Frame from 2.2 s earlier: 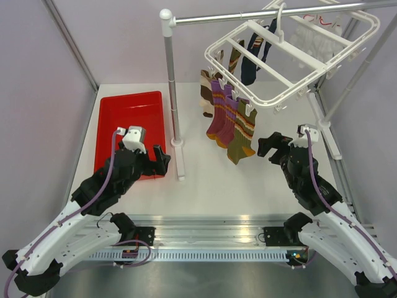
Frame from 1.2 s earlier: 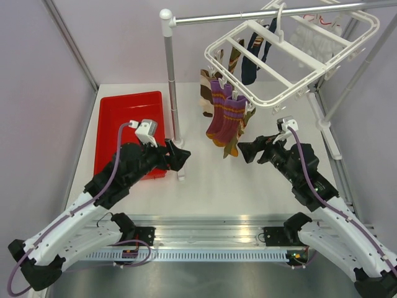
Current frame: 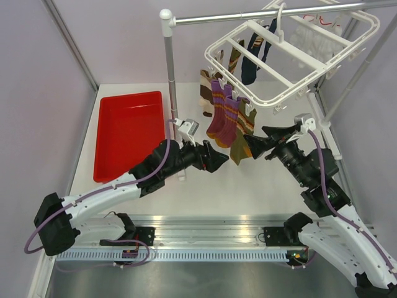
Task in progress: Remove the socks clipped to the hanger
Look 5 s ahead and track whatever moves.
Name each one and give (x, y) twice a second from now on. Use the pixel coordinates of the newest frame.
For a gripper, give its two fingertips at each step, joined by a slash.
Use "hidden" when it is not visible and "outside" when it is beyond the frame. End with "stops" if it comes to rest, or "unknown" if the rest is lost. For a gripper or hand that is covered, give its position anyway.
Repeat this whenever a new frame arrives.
olive striped sock: (243, 133) (246, 135) (243, 133) (246, 131) (246, 128) (244, 127) (243, 132) (212, 134) (157, 121) (134, 120) (136, 131)
purple striped sock: (228, 122) (229, 124) (229, 123) (230, 124) (230, 123) (231, 122) (238, 116) (240, 116) (239, 119) stops
purple striped sock: (218, 109) (219, 110) (219, 109) (220, 110) (219, 110) (220, 108) (227, 105) stops
brown and cream striped sock: (208, 94) (209, 94) (208, 94) (208, 95) (208, 95) (210, 94) (218, 91) stops
white clip hanger: (290, 49) (290, 49) (290, 49) (290, 48) (290, 48) (295, 47) (302, 47) stops
robot's left gripper: (212, 150)/(228, 156) (214, 153)/(230, 160) (218, 160)/(236, 168) (230, 161)/(251, 173) (240, 148)/(245, 150) (239, 148)/(239, 148) (235, 151)/(235, 151) (201, 148)/(201, 148) (136, 117)/(136, 117) (119, 98)/(128, 91) (125, 100)/(141, 89)
robot's right gripper: (245, 134)/(262, 127) (243, 114)/(261, 105) (243, 100)/(260, 93) (245, 98)/(259, 92) (244, 97)/(259, 92) (249, 96)/(256, 94) (254, 94)/(257, 93) stops

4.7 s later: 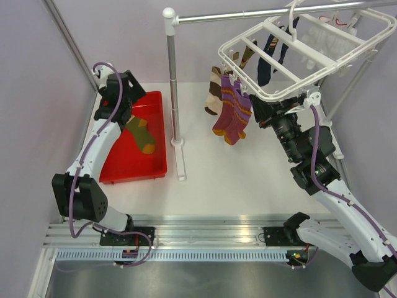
purple striped sock: (239, 118) (239, 119) (243, 121) (246, 120) (246, 119) (244, 115) (243, 114) (245, 115) (246, 116) (246, 118) (249, 121)
purple striped sock: (226, 106) (228, 106) (229, 110) (230, 112) (229, 110) (229, 116) (228, 117) (229, 116) (229, 114) (228, 112) (232, 114)
brown and cream striped sock: (215, 91) (219, 89) (216, 94) (217, 97) (215, 97) (215, 98) stops
robot's left gripper: (122, 99)/(138, 88) (142, 112)/(159, 105) (163, 128)/(180, 125) (184, 131)/(201, 131) (205, 131)/(220, 138) (220, 137)/(231, 148) (229, 144)/(229, 144) (230, 147)/(245, 160) (219, 139)/(240, 146) (224, 137)/(224, 137) (222, 141)/(222, 141)
robot's right gripper: (253, 94)/(256, 93) (248, 97)/(259, 94) (240, 117)/(258, 111) (231, 125)/(244, 120) (237, 122)/(237, 122) (232, 123)/(232, 122) (229, 124)/(229, 123) (233, 121)/(233, 121) (235, 121)/(235, 121) (233, 120)/(239, 119) (236, 119)/(253, 112)

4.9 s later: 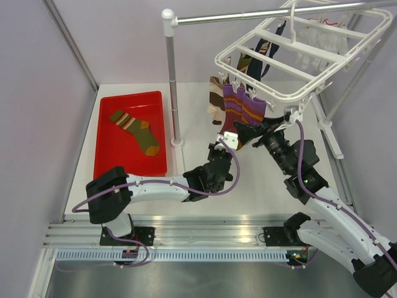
purple striped sock: (249, 121) (248, 122) (247, 123) (247, 123) (248, 124) (249, 124) (201, 122) (152, 120) (129, 118) (135, 126) (138, 131)
robot's left gripper: (223, 139)/(223, 139) (221, 142)/(221, 142) (220, 145)/(220, 145) (222, 145)/(222, 145) (224, 145)/(224, 145) (228, 147)/(228, 147) (223, 144)/(223, 144) (153, 117)/(153, 117) (121, 112)/(121, 112) (112, 116)/(127, 104) (157, 117)/(174, 112)
robot's right gripper: (235, 121)/(251, 116) (239, 112)/(258, 105) (242, 97)/(261, 91) (246, 92)/(266, 87) (246, 88)/(264, 84) (252, 84)/(260, 82) (254, 83)/(258, 82) (254, 84)/(258, 83) stops

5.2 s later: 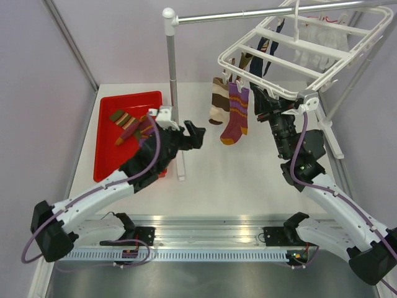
robot's left gripper: (185, 128)/(204, 128) (223, 124)/(244, 131) (231, 122)/(252, 127) (237, 123)/(237, 123) (234, 127)/(234, 127) (233, 128)/(233, 128) (232, 130)/(232, 130) (232, 128)/(232, 128) (235, 133)/(235, 133) stops
robot's right gripper: (256, 86)/(261, 85) (257, 85)/(261, 84) (257, 84)/(261, 83) (257, 85)/(262, 84) (257, 100)/(275, 96) (241, 118)/(256, 113) (234, 102)/(249, 98) (234, 90)/(251, 88) (234, 85)/(251, 83) (237, 83)/(248, 82) (243, 82)/(248, 82)

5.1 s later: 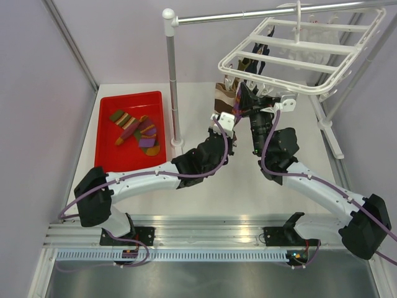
purple striped sock: (236, 114) (233, 114) (236, 118) (235, 118) (236, 114) (225, 122) (213, 131) (179, 135) (157, 142) (135, 150) (129, 148)
robot's left gripper: (232, 131)/(232, 131) (224, 126)/(224, 126) (229, 130)/(229, 130) (229, 131)/(229, 131) (228, 131)/(228, 131) (225, 134)/(225, 134) (199, 126)/(199, 126) (137, 117)/(137, 117) (119, 125)/(134, 113) (135, 124)/(150, 115) (190, 119)/(207, 124)
robot's right gripper: (244, 82)/(249, 82) (248, 87)/(253, 86) (240, 87)/(256, 86) (244, 84)/(258, 84) (251, 83)/(255, 83) stops

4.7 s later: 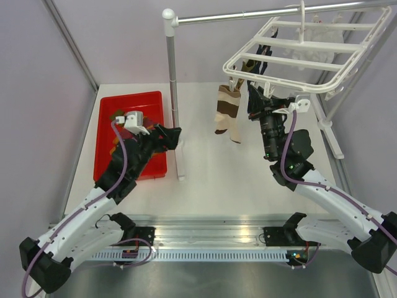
brown and cream striped sock: (229, 112) (229, 112) (229, 113) (228, 112) (228, 114) (230, 120) (231, 124) stops
robot's left gripper: (161, 129)/(178, 127) (202, 112)/(218, 119) (214, 105)/(227, 113) (221, 105)/(231, 113) (225, 117)/(225, 117) (224, 121)/(224, 121) (228, 126)/(228, 126) (226, 126)/(226, 126) (227, 125)/(227, 125) (227, 130)/(227, 130) (227, 131)/(227, 131)
robot's right gripper: (252, 85)/(256, 85) (253, 85)/(257, 85) (253, 84)/(257, 84) (251, 84)/(255, 84) (252, 85)/(257, 85) (249, 102)/(268, 100) (234, 113)/(249, 108) (237, 104)/(251, 100) (236, 104)/(247, 95) (237, 101)/(246, 92) (239, 92)/(245, 87)

